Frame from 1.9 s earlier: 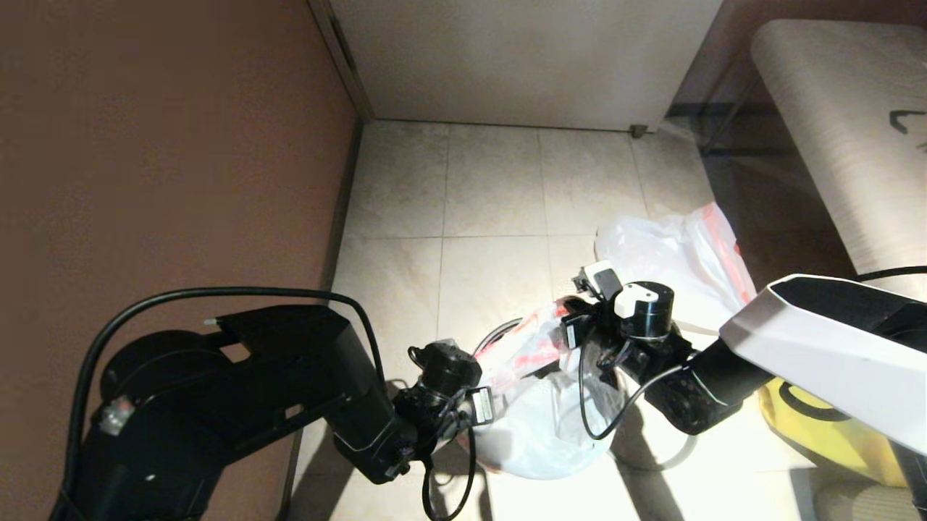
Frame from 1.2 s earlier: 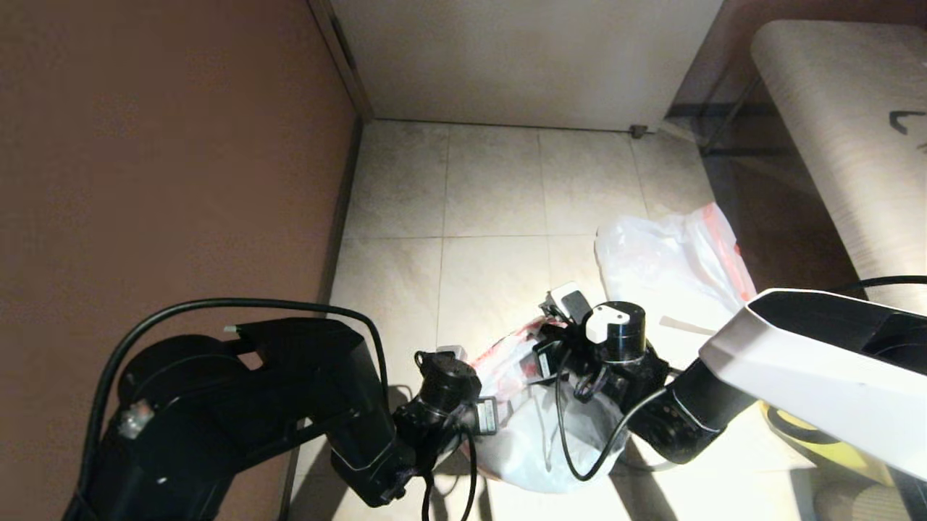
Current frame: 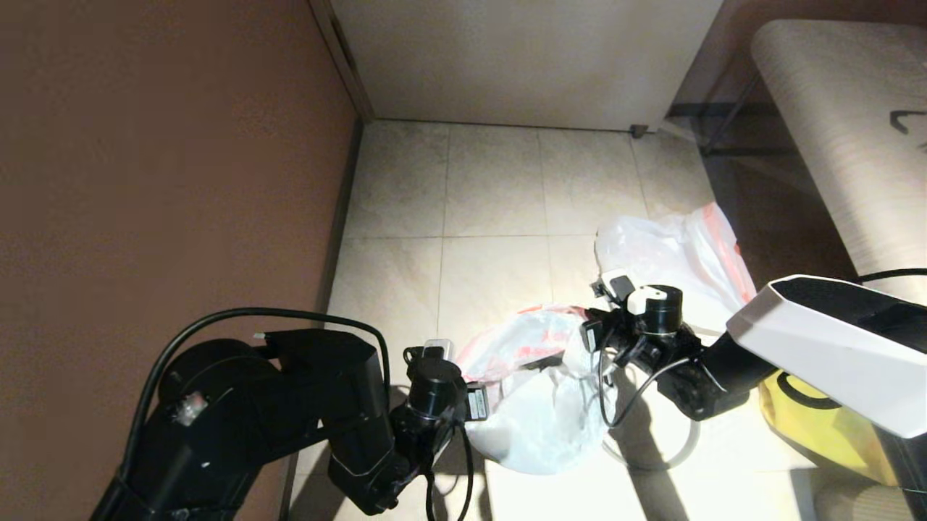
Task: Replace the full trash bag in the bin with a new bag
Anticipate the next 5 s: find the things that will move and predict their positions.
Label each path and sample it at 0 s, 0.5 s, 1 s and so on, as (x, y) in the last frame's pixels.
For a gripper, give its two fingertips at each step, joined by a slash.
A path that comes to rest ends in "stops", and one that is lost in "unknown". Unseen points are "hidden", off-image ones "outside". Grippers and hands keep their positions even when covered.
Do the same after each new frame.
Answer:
new white trash bag: (532, 388) (514, 363) (501, 343) (495, 335) stops
round black trash bin: (530, 391) (515, 366) (502, 346) (497, 337) stops
robot's left gripper: (469, 383)/(475, 383) (449, 357)/(455, 357) (437, 343)/(442, 342) (414, 341)/(440, 335) (421, 349)/(465, 344) (409, 322)/(452, 315) (406, 336)/(407, 336) (404, 353)/(405, 353) (409, 347)/(410, 347) (409, 352)/(410, 352) (416, 349)/(417, 349)
robot's right gripper: (592, 308)/(592, 308) (622, 318)/(623, 317) (742, 309)/(744, 309) (858, 354)/(860, 354) (889, 378)/(891, 378) (887, 387)/(889, 387) (879, 396)/(881, 396) (872, 395)/(874, 395) (867, 395)/(869, 395) stops

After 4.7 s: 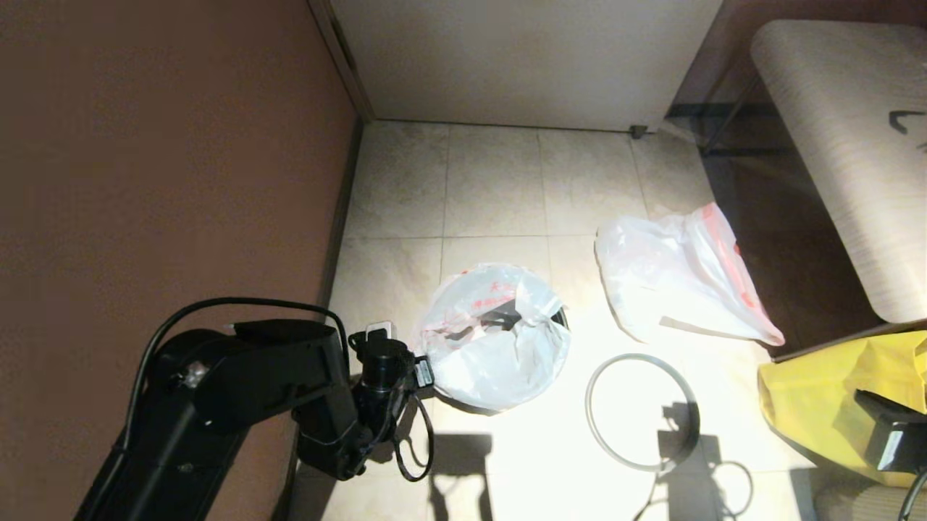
robot's left gripper: (411, 357)/(411, 357) (417, 340)/(419, 340) (400, 358)/(401, 358) (407, 337)/(408, 337) (409, 339)/(410, 339) (410, 359)/(411, 359) (395, 362)/(396, 362) (423, 334)/(424, 334) (411, 343)/(412, 343) (407, 328)/(408, 328) (405, 324)/(406, 324)
robot's right gripper: (863, 393)/(864, 393) (862, 395)/(864, 395) (856, 406)/(857, 406) (853, 409)/(855, 409) (851, 406)/(852, 406) (847, 397)/(849, 397) (855, 391)/(857, 391) (857, 392)/(859, 392) (848, 398)/(850, 398) (841, 401)/(843, 402) (839, 401)/(841, 402)

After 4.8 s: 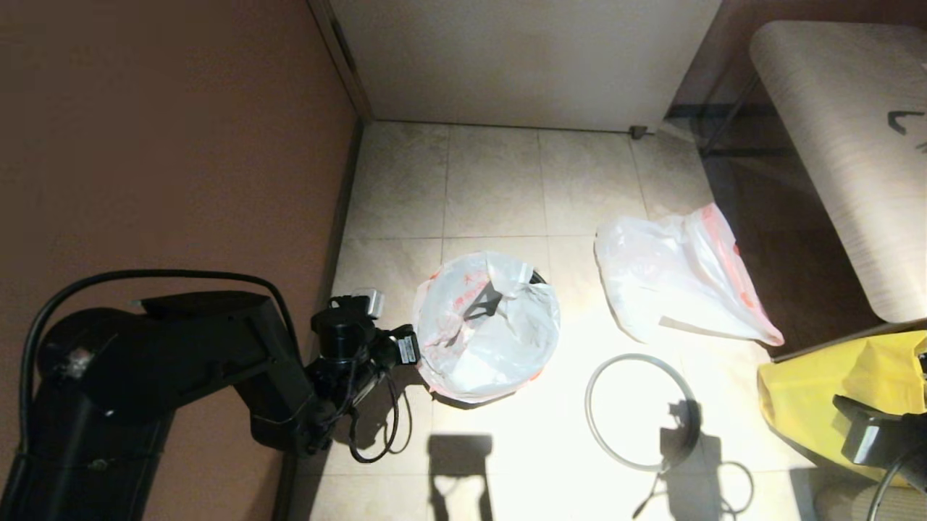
robot's left gripper: (408, 328)/(409, 328) (411, 320)/(412, 320) (416, 322)/(417, 321) (415, 328)/(416, 328) (414, 342)/(414, 342) (401, 359)/(402, 359) (430, 327)/(431, 327) (485, 294)/(486, 294) (499, 344)/(500, 345) (496, 341)/(497, 341) (492, 324)/(493, 325)
robot's right gripper: (840, 402)/(842, 402) (839, 399)/(841, 399) (837, 399)/(838, 399) (836, 399)/(838, 399) (836, 391)/(837, 392) (843, 386)/(845, 386) (840, 390)/(842, 390) (855, 387)/(856, 387) (876, 380)/(878, 381) (889, 383)/(891, 384) (883, 389)/(884, 390)

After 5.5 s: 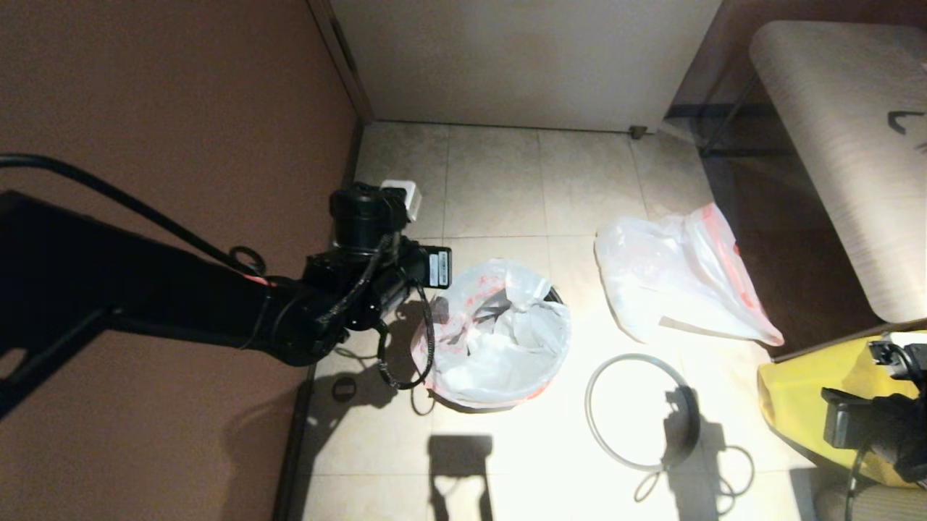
gray bin ring: (642, 412) (642, 412) (642, 412) (642, 412) (642, 410) (641, 392) (658, 359) (666, 291) (611, 257) (527, 294) (488, 310)
robot's left gripper: (432, 252)/(433, 253) (435, 243)/(436, 243) (455, 251)/(456, 251) (455, 248)/(456, 248) (457, 242)/(458, 242) (453, 236)/(454, 236) (449, 228)/(450, 229) (417, 262)/(418, 262) (397, 240)/(398, 240) (384, 228)/(385, 228) (373, 219)/(374, 219)
robot's right gripper: (829, 392)/(830, 392) (750, 366)/(751, 366) (691, 375)/(697, 375) (671, 371)/(701, 369) (673, 373)/(699, 372) (689, 371)/(692, 371) (715, 373)/(718, 373) (771, 290)/(775, 290) (664, 257)/(668, 259) (565, 312)/(568, 313) (560, 318)/(562, 319)

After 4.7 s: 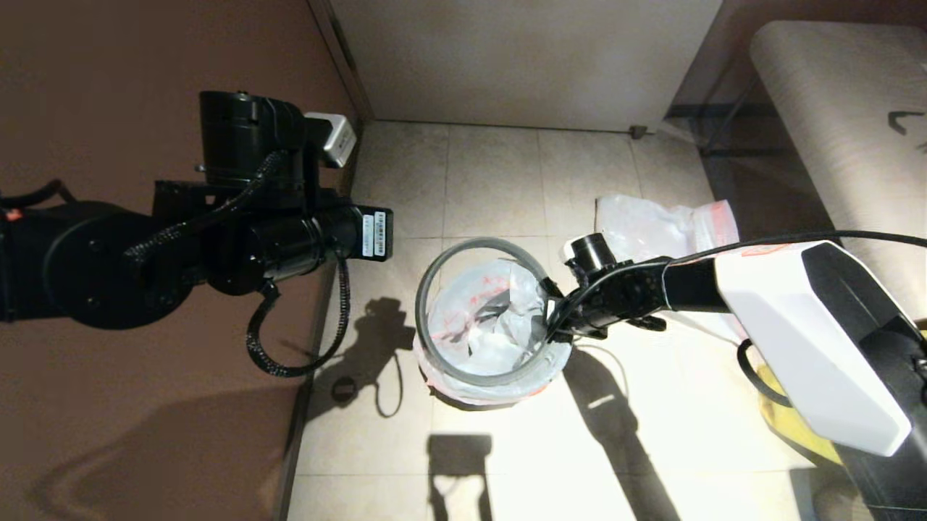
gray bin ring: (488, 311) (488, 310) (493, 314) (498, 319) (503, 324) (499, 331) stops
robot's left gripper: (375, 222)/(376, 222) (371, 216)/(373, 216) (366, 212)/(368, 212) (366, 210)/(367, 210) (366, 209)/(368, 209) (367, 209)/(368, 210) (368, 210)/(369, 210) (369, 211)/(370, 212) (374, 215)/(376, 216) (388, 225)/(389, 225) (423, 275)/(424, 275)
robot's right gripper: (557, 323)/(559, 323) (558, 306)/(561, 307) (571, 304)/(574, 304) (577, 318)/(580, 318) (577, 320)/(580, 320) (574, 323)/(578, 323) (574, 327)/(577, 327) (572, 327)/(575, 327) (565, 323)/(568, 324) (554, 319)/(585, 320) (549, 310)/(586, 318)

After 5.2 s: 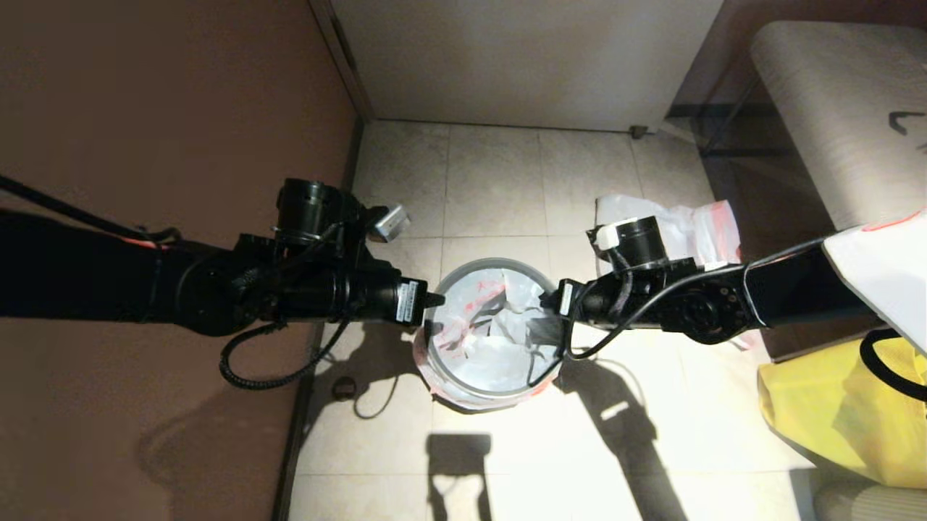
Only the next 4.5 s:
robot's left gripper: (441, 302)/(442, 302) (466, 325)/(466, 325) (451, 351)/(452, 350) (451, 350)/(452, 350) (458, 304)/(458, 304) (380, 234)/(382, 234) (237, 205)/(238, 205) outside outside outside
robot's right gripper: (546, 300)/(570, 308) (552, 308)/(552, 308) (555, 330)/(556, 330) (558, 328)/(559, 329) (574, 293)/(574, 293) (637, 244)/(639, 244) (803, 232)/(804, 232) outside outside outside

